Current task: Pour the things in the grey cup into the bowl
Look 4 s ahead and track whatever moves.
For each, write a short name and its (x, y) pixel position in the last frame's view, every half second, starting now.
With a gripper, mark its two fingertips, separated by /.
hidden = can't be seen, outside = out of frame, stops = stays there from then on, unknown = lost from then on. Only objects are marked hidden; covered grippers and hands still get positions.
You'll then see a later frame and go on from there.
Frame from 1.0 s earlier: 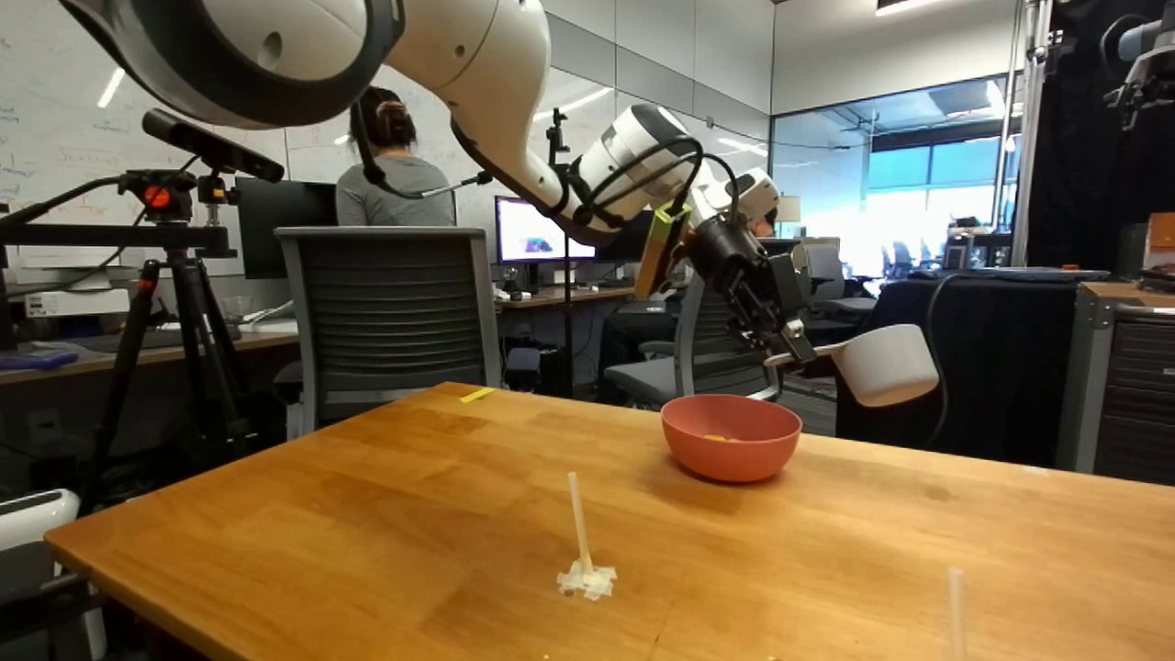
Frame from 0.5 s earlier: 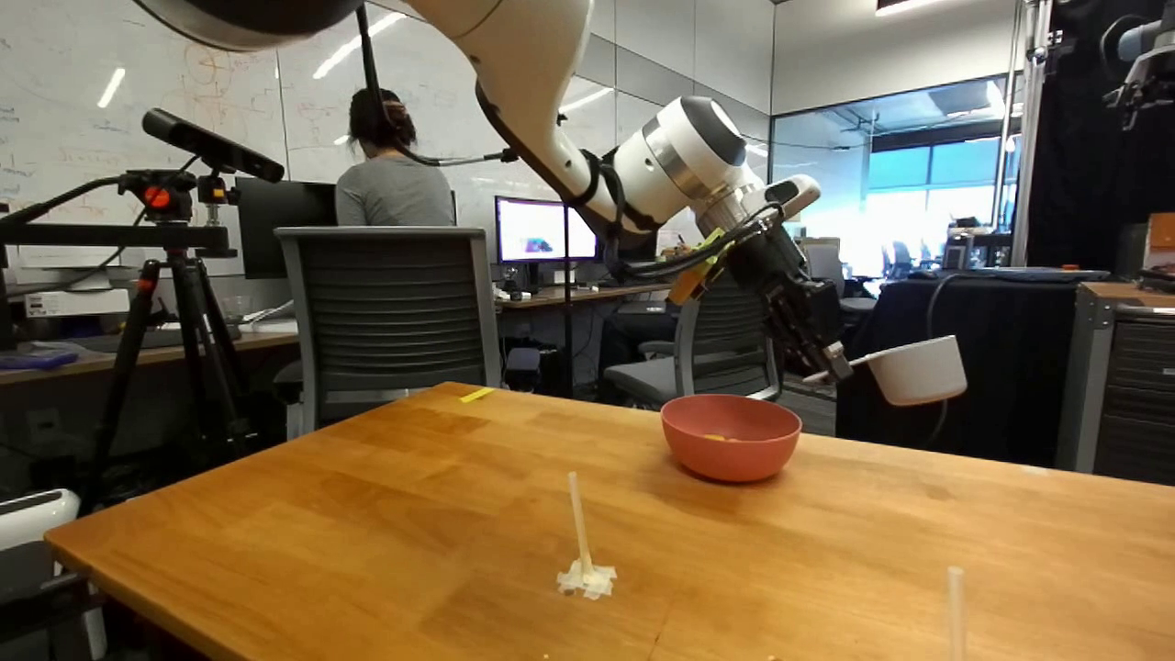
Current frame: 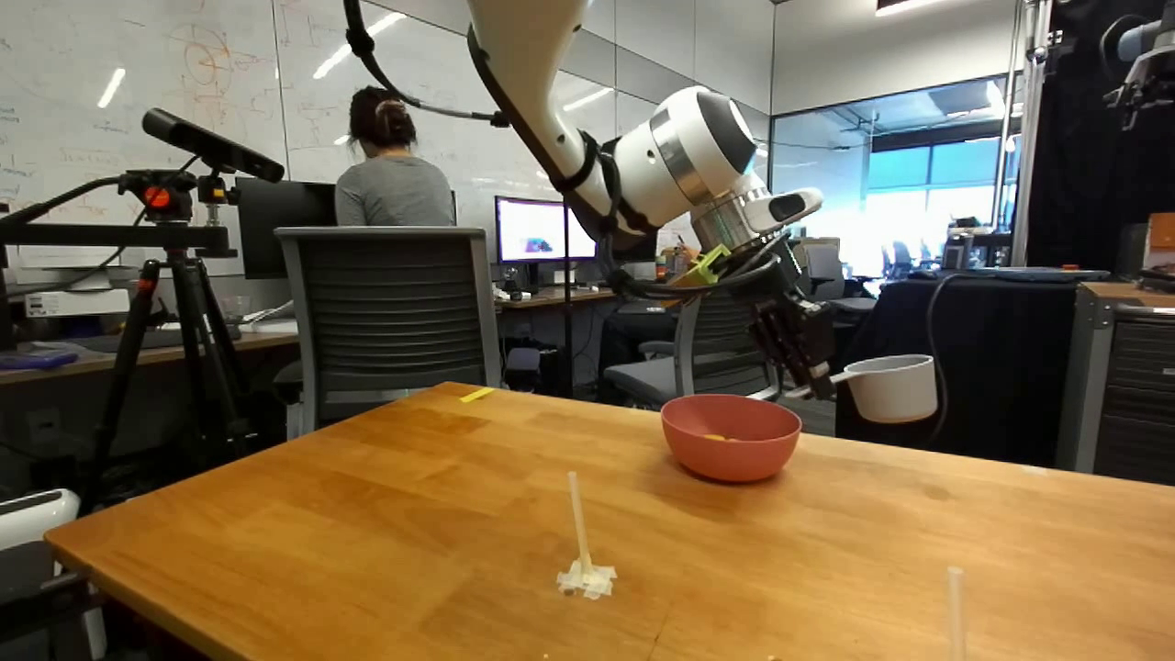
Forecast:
grey measuring cup: (881, 389) (861, 447) (840, 505) (824, 545) stops
gripper: (829, 395)/(817, 395) (791, 434)/(778, 432) (758, 519)/(744, 511) (736, 547)/(718, 534) (722, 518)/(678, 490) (740, 407)/(687, 394) (647, 352)/(594, 339) (622, 300)/(563, 294) (620, 303)/(560, 297)

